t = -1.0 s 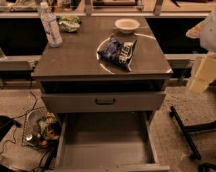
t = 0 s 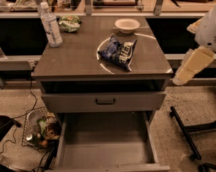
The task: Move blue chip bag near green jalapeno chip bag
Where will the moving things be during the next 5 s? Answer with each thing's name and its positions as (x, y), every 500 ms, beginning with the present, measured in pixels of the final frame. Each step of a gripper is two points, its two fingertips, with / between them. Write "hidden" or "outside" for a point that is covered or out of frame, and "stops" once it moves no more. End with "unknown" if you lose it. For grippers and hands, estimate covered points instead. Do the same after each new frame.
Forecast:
blue chip bag: (118, 53) (118, 53) (118, 53) (118, 53) (118, 53) (118, 53) (118, 53) (115, 53) (110, 53) (114, 49) (115, 48)
robot gripper: (176, 82)/(188, 29) (163, 62)/(185, 18) (155, 52)/(180, 12) (148, 50)/(172, 12) (138, 53)/(159, 17) (127, 57)/(144, 25) (121, 62)/(136, 31) (116, 64)/(128, 37) (115, 60)/(122, 43) (116, 55)/(121, 46) (116, 53)/(120, 47)

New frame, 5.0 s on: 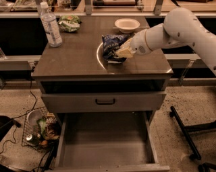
blue chip bag: (115, 48) (113, 40) (110, 23) (106, 10) (104, 3) (100, 9) (97, 14) (93, 18) (90, 19) (91, 20) (96, 21)
robot gripper: (116, 53)/(120, 47) (113, 45)/(117, 39) (110, 29)/(114, 22) (106, 15)/(110, 9) (103, 7)/(107, 2) (99, 12)/(103, 7) (96, 17)/(99, 13) (92, 21)/(95, 17) (89, 23)/(92, 18) (89, 23)/(92, 19) (92, 23)/(96, 19)

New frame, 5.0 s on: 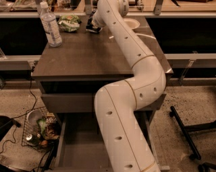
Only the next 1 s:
robot gripper: (92, 23)/(96, 19) (92, 24)/(97, 19) (90, 27)/(99, 18)

